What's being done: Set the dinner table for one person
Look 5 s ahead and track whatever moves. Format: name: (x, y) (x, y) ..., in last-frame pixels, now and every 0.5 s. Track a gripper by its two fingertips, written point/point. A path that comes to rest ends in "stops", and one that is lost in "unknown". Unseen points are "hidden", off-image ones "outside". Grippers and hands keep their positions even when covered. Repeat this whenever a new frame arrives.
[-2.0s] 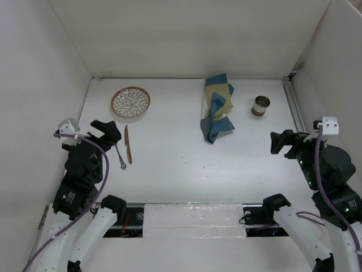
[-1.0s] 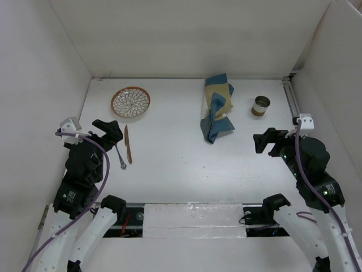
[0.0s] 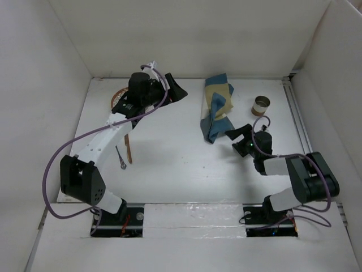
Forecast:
blue and tan cloth placemat: (217, 108) (217, 108) (217, 108) (217, 108) (217, 108) (217, 108) (217, 108) (217, 108) (217, 108) (218, 109) (205, 94)
robot's left gripper: (170, 98)/(186, 92) (171, 93)/(187, 90) (178, 97)/(195, 96) (186, 102)/(202, 103) (193, 96)/(208, 99) (196, 97)/(211, 100) (202, 100)/(217, 104) (204, 100)/(219, 104) (207, 103)/(219, 105) (212, 100)/(213, 100) (170, 72)/(170, 72)
robot's right gripper: (226, 132)/(233, 144) (221, 121)/(224, 130) (226, 126)/(227, 129) (226, 125)/(226, 125) (227, 115)/(230, 125) (224, 120)/(226, 128) (223, 127)/(223, 128) (223, 127)/(223, 127) (223, 127)/(223, 127) (223, 129)/(223, 129) (236, 112)/(236, 112)

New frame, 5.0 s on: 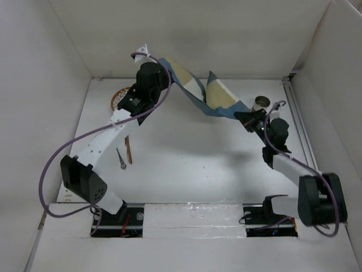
blue and tan cloth placemat: (205, 93) (205, 113) (206, 117) (204, 131) (196, 121) stops
patterned plate with brown rim: (131, 102) (131, 102) (131, 102) hidden (131, 102) (131, 102) (131, 102) (131, 102) (131, 102) (131, 102) (131, 94)
robot's left gripper: (170, 72)/(170, 72) (163, 88)/(164, 87) (151, 94)/(152, 94) (155, 91)/(155, 90) (160, 86)/(163, 84) (145, 80)/(164, 69) (131, 125)/(147, 112) (115, 111)/(125, 95) (115, 118)/(122, 102) (118, 114)/(120, 109) (121, 108)/(121, 107)
robot's right gripper: (236, 112)/(236, 112) (254, 104)/(254, 104) (267, 111)/(267, 111) (257, 96)/(257, 96) (229, 78)/(242, 85) (214, 70)/(232, 71) (213, 120)/(232, 118) (214, 122)/(232, 119) (215, 130)/(231, 124) (215, 132)/(230, 125) (217, 132)/(232, 125)

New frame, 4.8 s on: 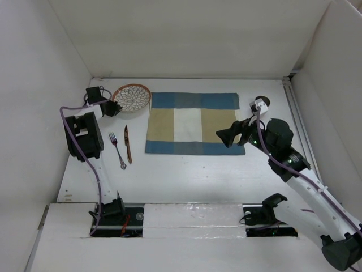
patterned plate with brown rim: (132, 98) (130, 87) (158, 82) (191, 101) (199, 115) (199, 117) (198, 119) stops
white and brown cup: (261, 106) (261, 106) (261, 106) (261, 106) (261, 106) (261, 106) (261, 106) (261, 106) (261, 106) (261, 107) (252, 98)
robot's left gripper: (120, 109)/(121, 108) (121, 103)/(121, 102) (128, 83)/(128, 82) (181, 109)/(182, 108) (184, 119)/(185, 118) (184, 119)/(186, 118) (175, 123)/(187, 113) (167, 107)/(185, 97) (130, 126)/(150, 116) (123, 132)/(144, 125) (123, 132)/(145, 125)
robot's right gripper: (216, 132)/(232, 124) (219, 132)/(235, 124) (225, 133)/(241, 127) (234, 137)/(252, 131) (237, 139)/(255, 134) (236, 140)/(255, 134) (235, 140)/(254, 134) (239, 118)/(260, 120) (265, 93)/(284, 100) (268, 106)/(279, 109) (266, 105)/(267, 105)

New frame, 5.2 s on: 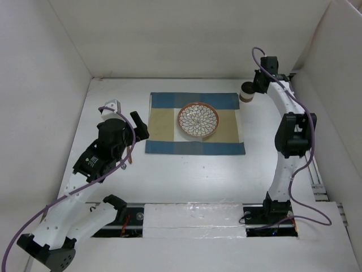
white and brown cup: (247, 92) (230, 95) stops
robot's left gripper: (123, 132)/(145, 125) (123, 132)/(145, 125) (123, 132)/(145, 125) (123, 132)/(145, 125) (121, 135)/(142, 126) (112, 143)/(129, 132) (120, 148)/(136, 140) (124, 148)/(133, 143) (126, 148)/(135, 144) (134, 146)/(135, 146) (132, 144)/(133, 144)
robot's right gripper: (256, 91)/(257, 91) (239, 92)/(239, 92) (238, 95)/(238, 95) (228, 96)/(244, 97) (238, 69)/(258, 70) (211, 112)/(229, 106) (207, 117)/(223, 110) (206, 117)/(222, 110) (207, 116)/(224, 109) stops

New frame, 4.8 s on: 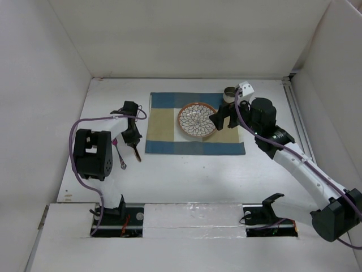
copper knife: (133, 143) (128, 130) (192, 125) (226, 126) (231, 129) stops
robot's left gripper: (134, 145)/(135, 145) (128, 130)/(129, 129) (195, 118)/(196, 118) (227, 128)/(228, 128) (232, 131)/(233, 131) (230, 130)/(235, 129) (230, 127)/(247, 123) (146, 106)/(164, 94) (108, 154)/(120, 138) (112, 147)/(120, 137) (115, 155)/(124, 144)
robot's right gripper: (210, 116)/(226, 109) (211, 116)/(227, 109) (243, 99)/(265, 96) (263, 104)/(287, 104) (261, 107)/(285, 107) (260, 109)/(283, 108) (261, 110)/(285, 108) (240, 117)/(260, 111) (225, 118)/(241, 110) stops

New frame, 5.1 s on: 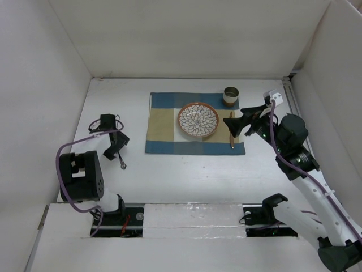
iridescent metal fork: (117, 150) (119, 149) (117, 148) (143, 119) (159, 126) (160, 125) (161, 124) (162, 126) stops
robot's left gripper: (115, 156)/(124, 145) (118, 155)/(124, 150) (118, 152)/(119, 152) (135, 111)/(136, 111) (160, 127)/(161, 127) (161, 126)/(162, 126) (161, 126)/(162, 126) (163, 128)/(164, 128) (163, 129)/(164, 128) (162, 130)/(163, 130) (156, 130)/(168, 128)
robot's right gripper: (224, 118)/(240, 109) (226, 118)/(243, 109) (227, 119)/(244, 110) (228, 118)/(245, 110) (231, 118)/(249, 111) stops

